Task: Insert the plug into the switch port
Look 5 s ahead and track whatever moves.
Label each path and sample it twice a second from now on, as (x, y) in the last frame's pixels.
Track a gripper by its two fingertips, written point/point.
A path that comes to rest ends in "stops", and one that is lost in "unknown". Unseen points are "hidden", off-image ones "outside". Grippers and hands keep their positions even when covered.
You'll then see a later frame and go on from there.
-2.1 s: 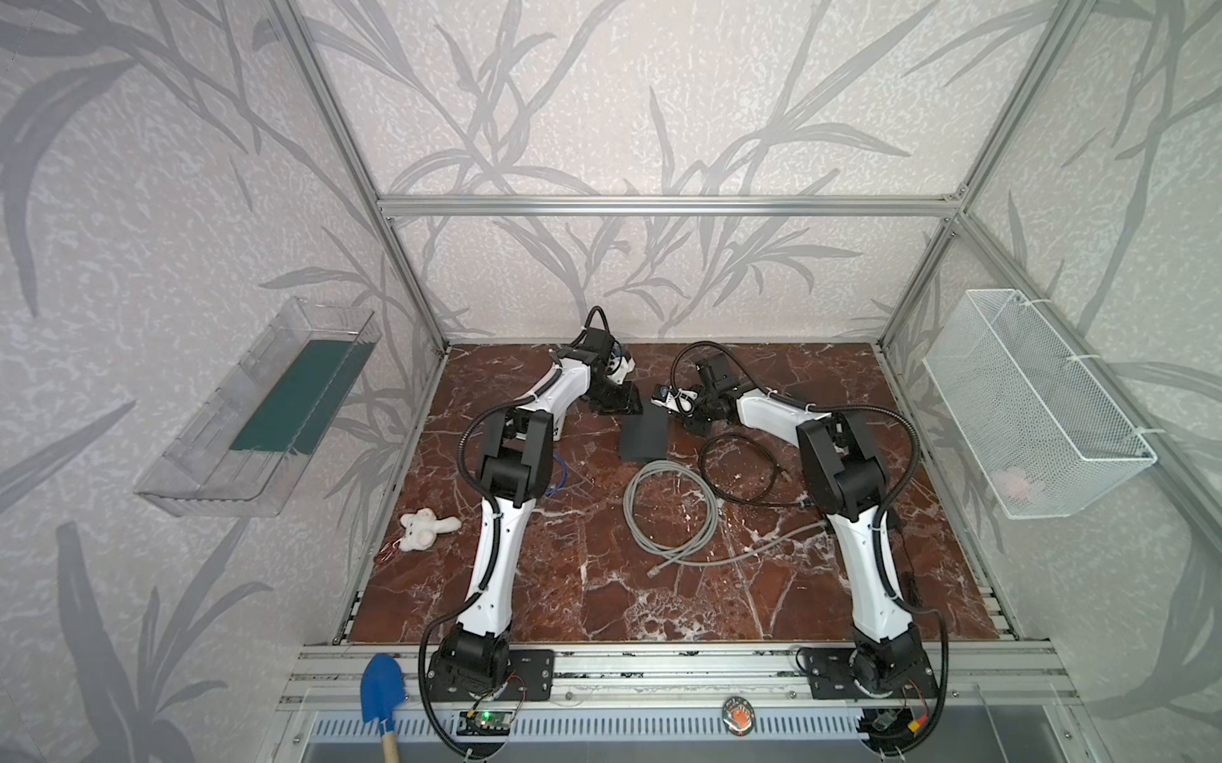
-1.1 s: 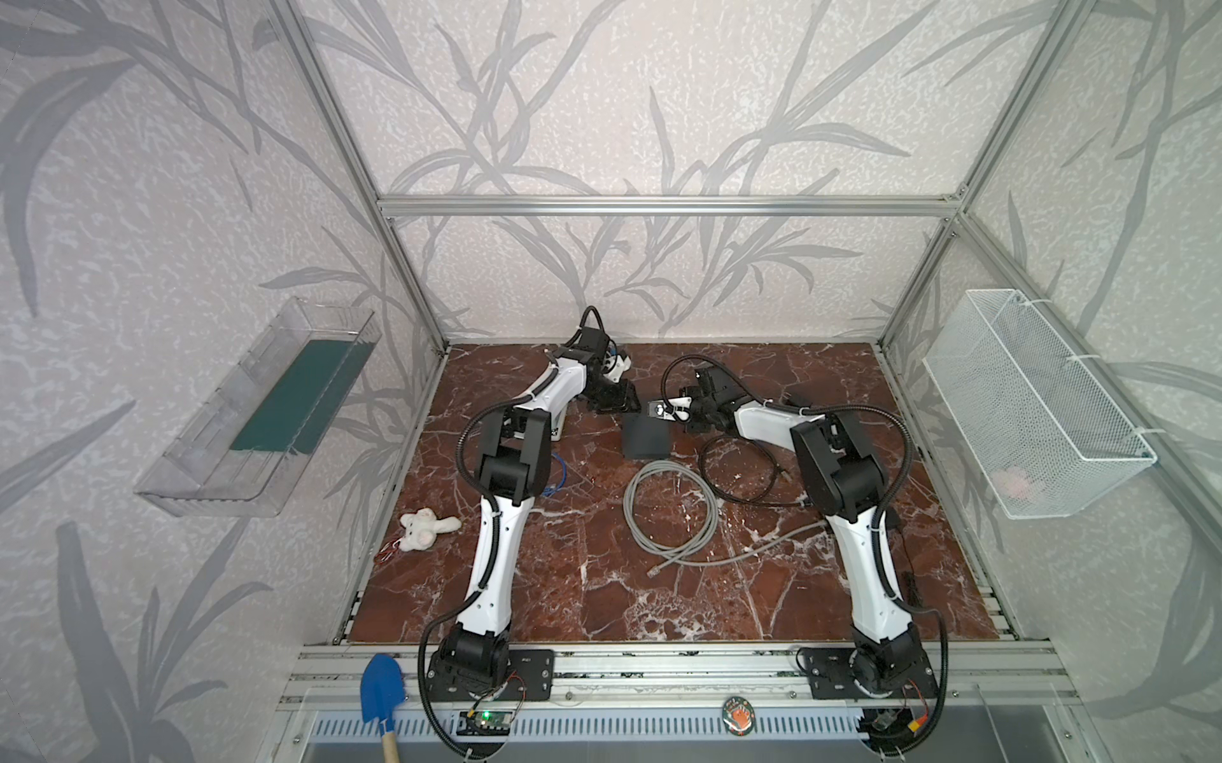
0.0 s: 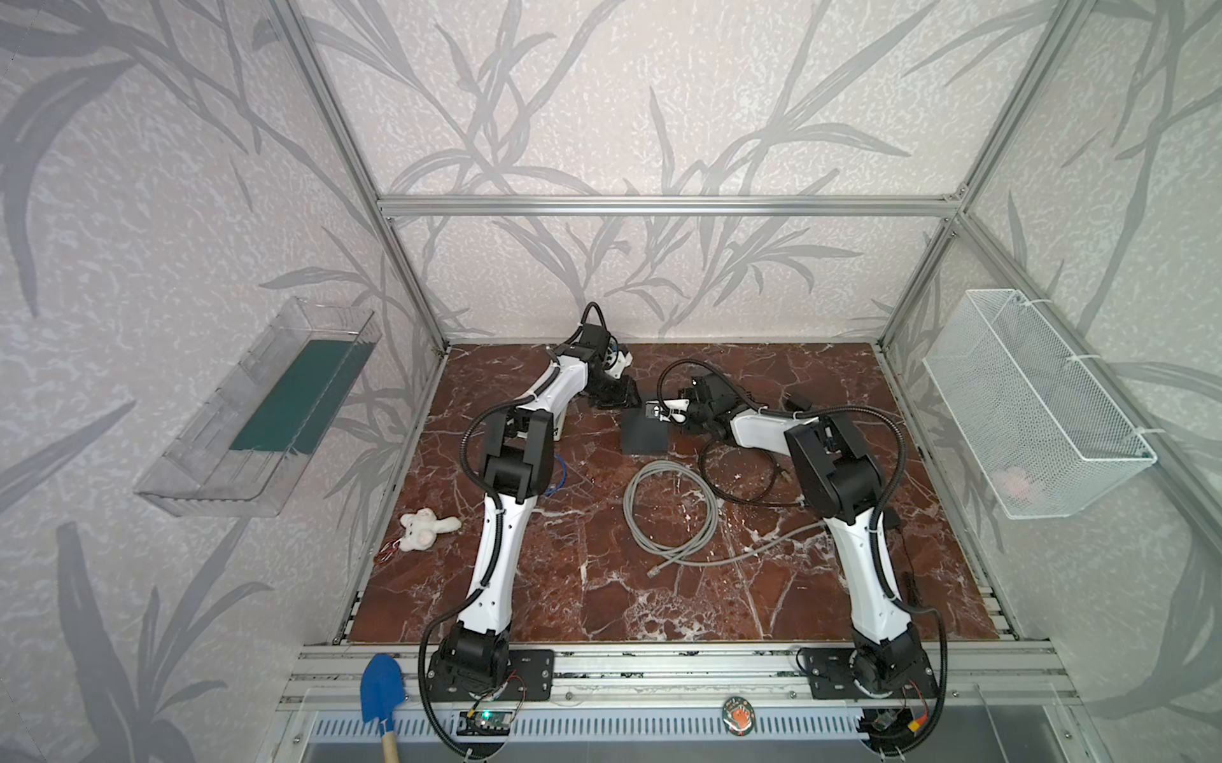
left gripper: (624, 408)/(642, 401) (626, 409)/(642, 401) (628, 411)/(645, 404) (630, 419)/(645, 409) (633, 427)/(644, 415) (635, 435)/(644, 420) (615, 428)/(620, 413) (555, 441)/(564, 426) (493, 476)/(508, 462) (492, 483)/(503, 474) (493, 487)/(500, 481)

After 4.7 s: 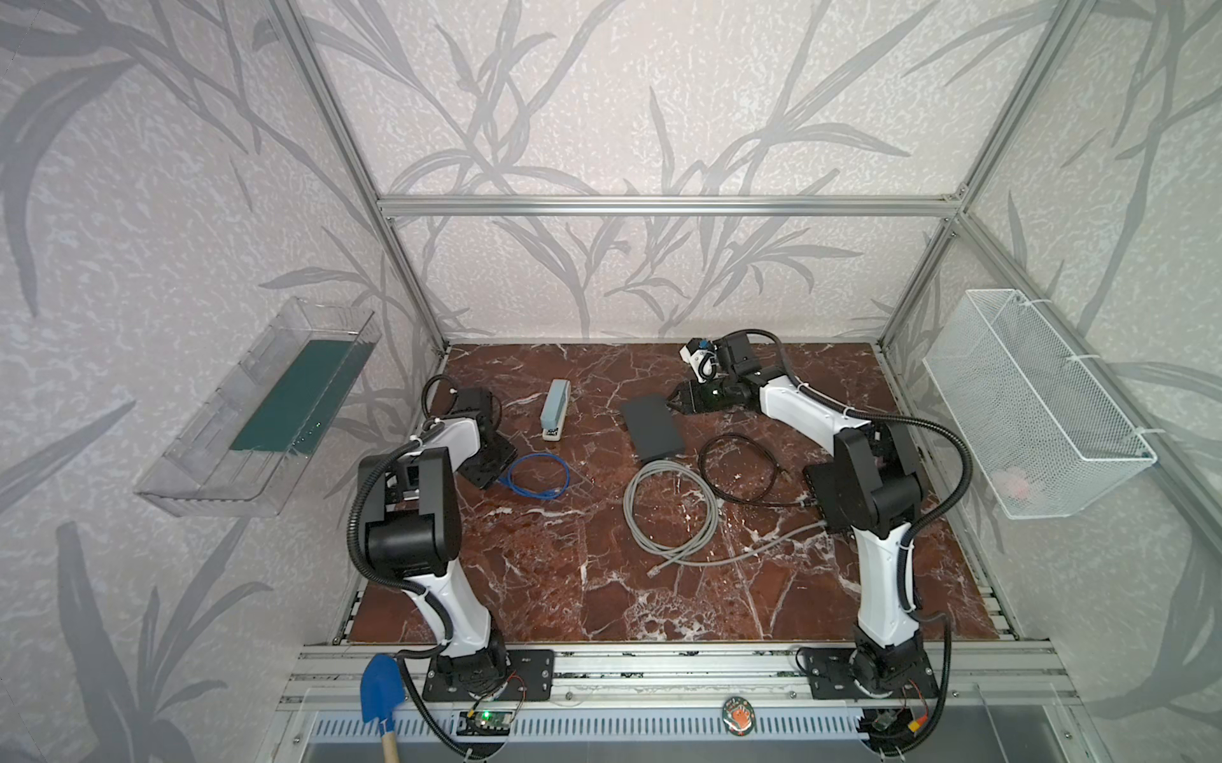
blue ethernet cable: (537, 477) (538, 477) (552, 478) (579, 466) (614, 445) (627, 436) (627, 439) (635, 439) stops
left gripper: (493, 485)/(500, 479) (493, 488)/(500, 483) (510, 480)/(516, 475) (547, 452)/(552, 448) (594, 416)/(598, 412) (609, 406)/(613, 402) (612, 407)/(616, 403) (615, 405)/(620, 395) (622, 417)/(626, 406) (626, 428)/(629, 420) (624, 436)/(629, 427)
right gripper: (666, 406)/(666, 399) (666, 406)/(666, 399) (663, 408)/(663, 400) (652, 402)/(652, 394) (633, 400)/(632, 392) (624, 410)/(622, 399) (618, 416)/(618, 407) (626, 415)/(626, 409) (634, 415)/(634, 408) stops

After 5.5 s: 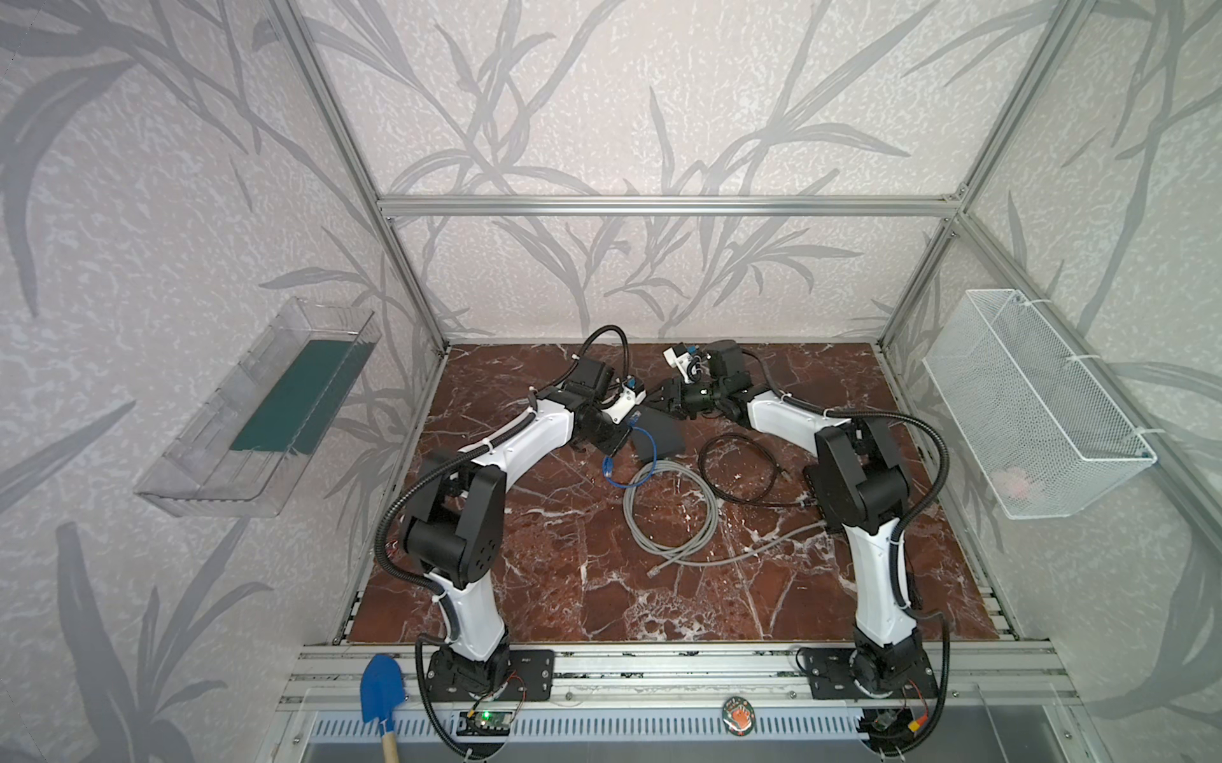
blue ethernet cable: (630, 454) (629, 450) (629, 450) (630, 451) (627, 449) (619, 445) (609, 439) stops
left gripper: (621, 446)/(628, 437) (622, 443)/(630, 433) (622, 438)/(629, 429) (627, 428)/(634, 419) (636, 422)/(641, 415) (636, 421)/(640, 415) (634, 420)/(638, 414) (634, 420)/(638, 414) (633, 420)/(637, 414) (632, 420)/(636, 414) (624, 423)/(628, 418)

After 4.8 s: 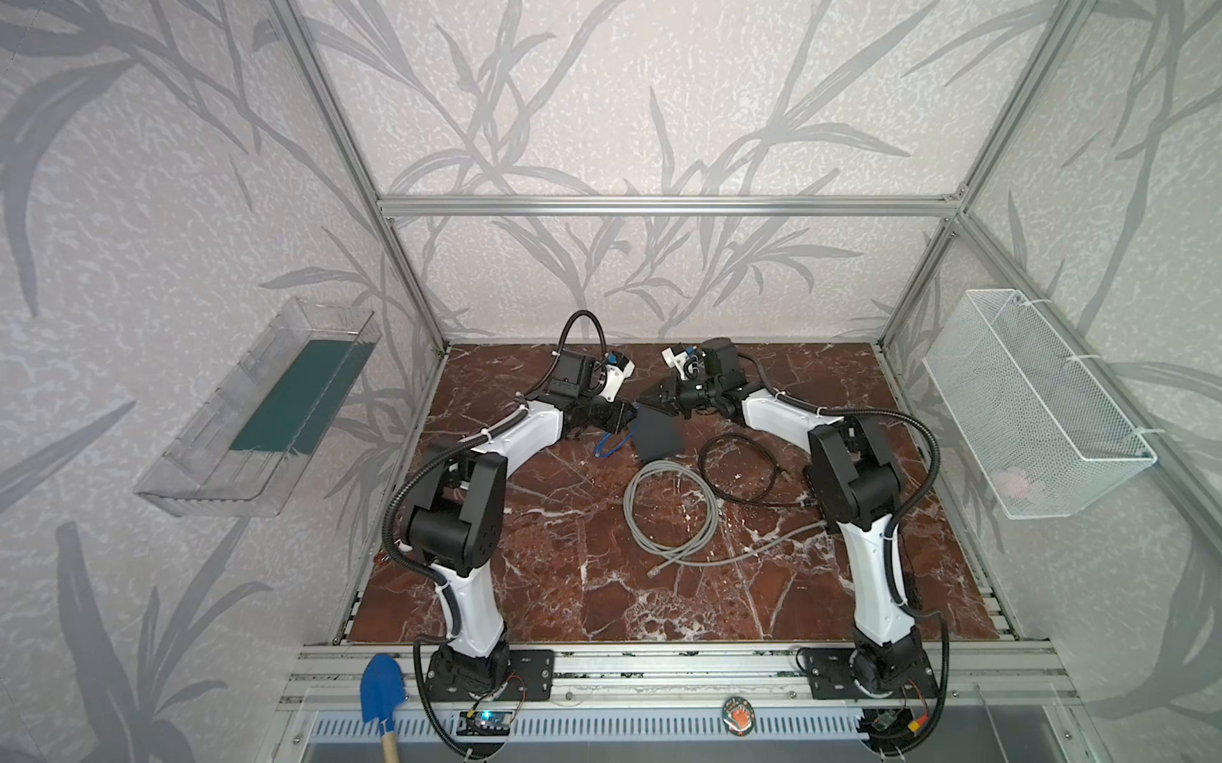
blue ethernet cable: (613, 437) (595, 445) (589, 453) (597, 458) (603, 463) (609, 468) (612, 465) stops
left gripper: (632, 420)/(636, 414) (615, 440)/(620, 434) (613, 458)/(619, 452) (623, 463)/(628, 457) (630, 465)/(636, 459) (638, 467)/(643, 461) (641, 465)/(646, 459) stops
right gripper: (640, 402)/(638, 393) (658, 404)/(657, 395) (671, 410)/(671, 402) (674, 416)/(672, 407) (676, 420)/(673, 412) (679, 424)/(674, 416) (681, 425)/(676, 417) stops

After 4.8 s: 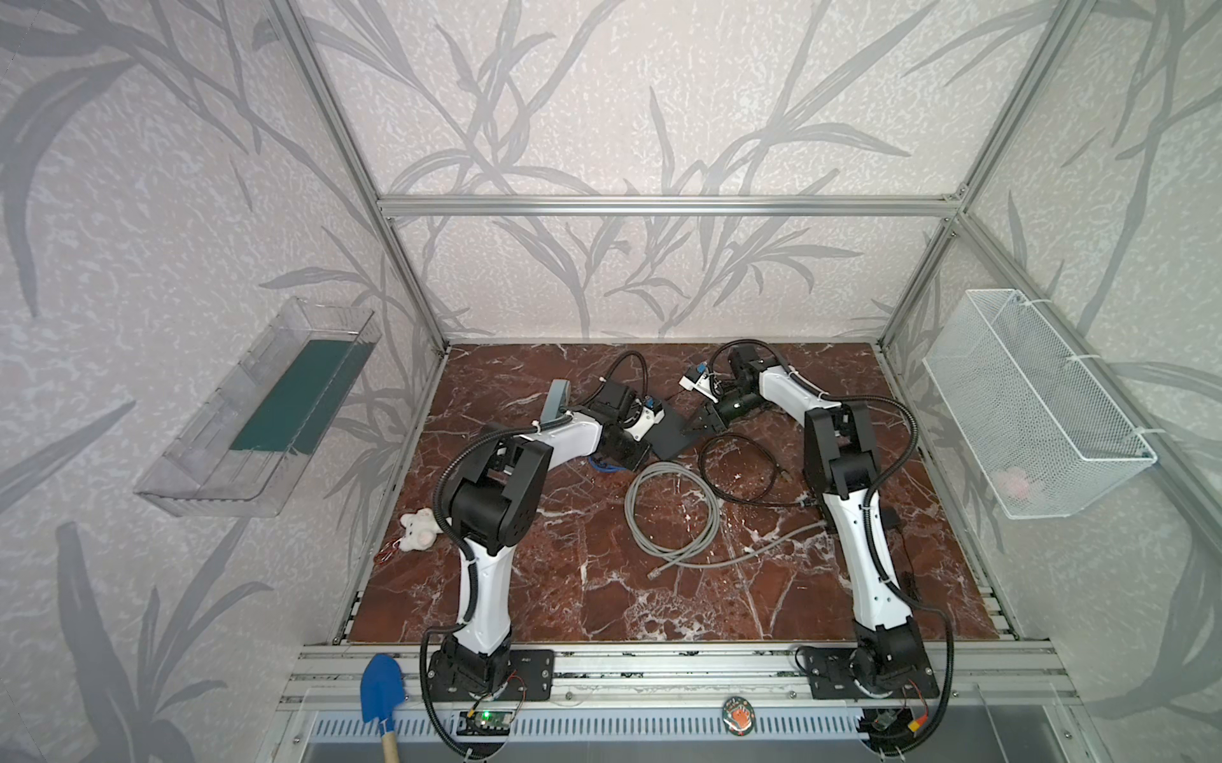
left gripper: (644, 458)/(649, 452) (644, 459)/(649, 454) (632, 464)/(638, 458) (624, 465)/(630, 460) (634, 464)/(640, 458) (635, 462)/(641, 456) (635, 462)/(640, 456) (628, 464)/(638, 454) (617, 433)/(628, 416) (535, 464)/(535, 443) (533, 469)/(533, 446)
right gripper: (689, 427)/(684, 420) (685, 432)/(679, 424) (680, 412)/(678, 404) (666, 406)/(664, 399) (672, 429)/(666, 423) (673, 431)/(668, 425) (674, 431)/(668, 425) (674, 416)/(672, 408) (710, 416)/(708, 399) (764, 454)/(762, 433) (772, 462)/(770, 440)

